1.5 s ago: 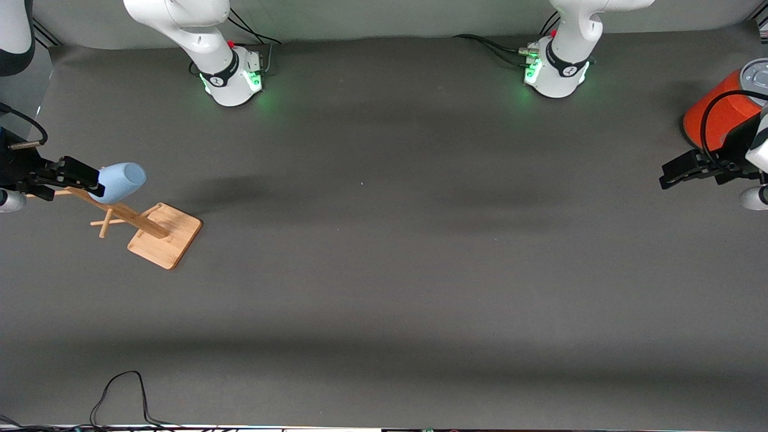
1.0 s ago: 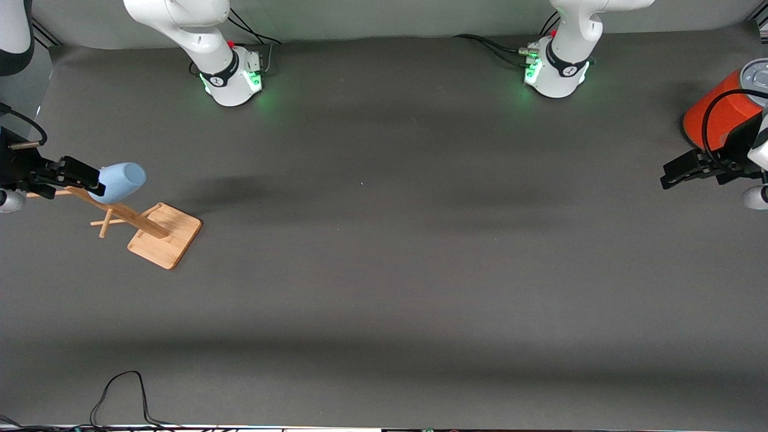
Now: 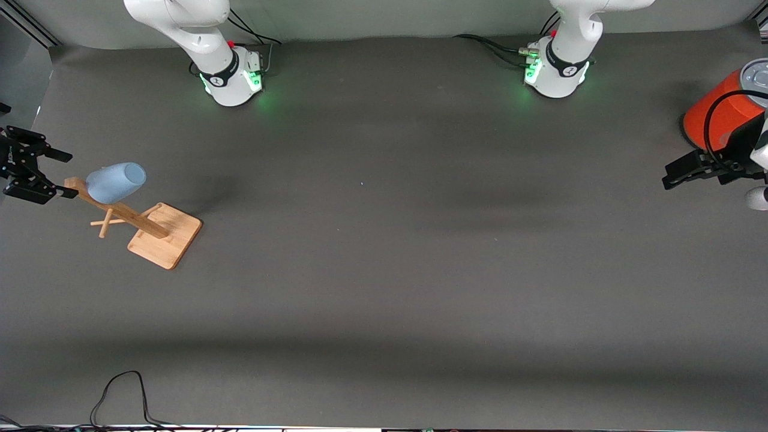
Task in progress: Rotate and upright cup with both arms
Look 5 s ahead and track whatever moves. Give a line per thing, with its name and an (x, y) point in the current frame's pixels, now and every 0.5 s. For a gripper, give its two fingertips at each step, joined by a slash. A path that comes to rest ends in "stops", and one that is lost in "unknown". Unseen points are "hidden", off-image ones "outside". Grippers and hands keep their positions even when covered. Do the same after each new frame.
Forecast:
light blue cup: (118, 182) (118, 182) (118, 182) (118, 182) (118, 182) (118, 177) (138, 170) (219, 172) (297, 187) (368, 206) (399, 201)
robot's left gripper: (667, 184)/(718, 180) (665, 182)/(716, 177) (663, 181)/(714, 177) (662, 181)/(713, 177) (660, 184)/(710, 180) (661, 184)/(711, 180) (664, 185)/(714, 181) (677, 192)/(727, 186) (707, 196)/(758, 188) (709, 198)/(760, 190) (691, 205)/(741, 198)
robot's right gripper: (72, 160)/(77, 193) (93, 159)/(92, 194) (110, 163)/(109, 197) (120, 170)/(118, 203) (126, 174)/(125, 201) (126, 167)/(125, 195) (143, 159)/(143, 188) (209, 160)/(215, 189) (304, 171)/(319, 198) (362, 196)/(371, 223) (398, 186)/(402, 211)

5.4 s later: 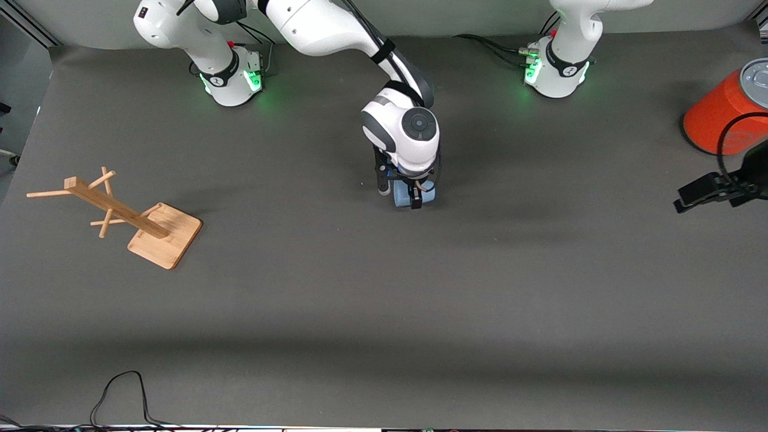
light blue cup: (414, 193) (412, 198) (410, 200) hidden hidden hidden (410, 200) (412, 201) (417, 211) (424, 225) (431, 240)
robot's left gripper: (679, 208)/(729, 202) (635, 216)/(683, 214) (575, 215)/(621, 214) (439, 209)/(478, 206) (380, 224)/(413, 224) (385, 209)/(411, 214) (396, 205)/(414, 213) (412, 207)/(415, 209) (426, 218)/(429, 218) (472, 230)/(475, 230) (455, 248)/(458, 248)
robot's right gripper: (409, 177)/(413, 203) (411, 175)/(418, 205) (342, 187)/(359, 219) (222, 198)/(249, 225) (108, 197)/(142, 214) (76, 200)/(115, 208) (87, 192)/(127, 196) (78, 183)/(119, 186) stops

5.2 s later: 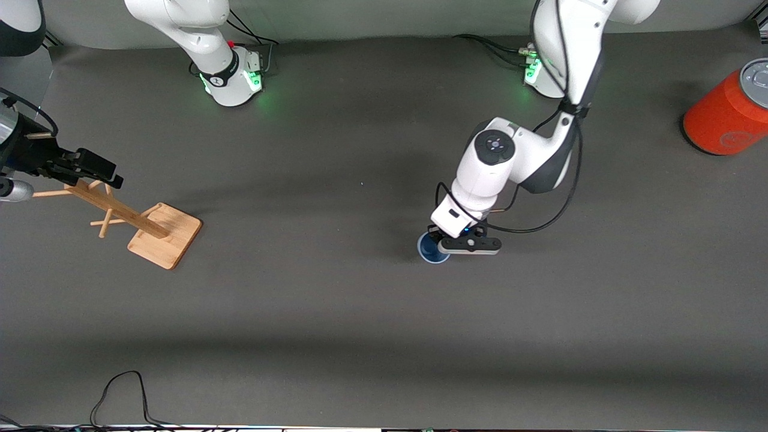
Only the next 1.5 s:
robot's left gripper: (444, 250)/(447, 250) (432, 250)/(442, 250) (423, 235)/(458, 235) (509, 232)/(551, 225)

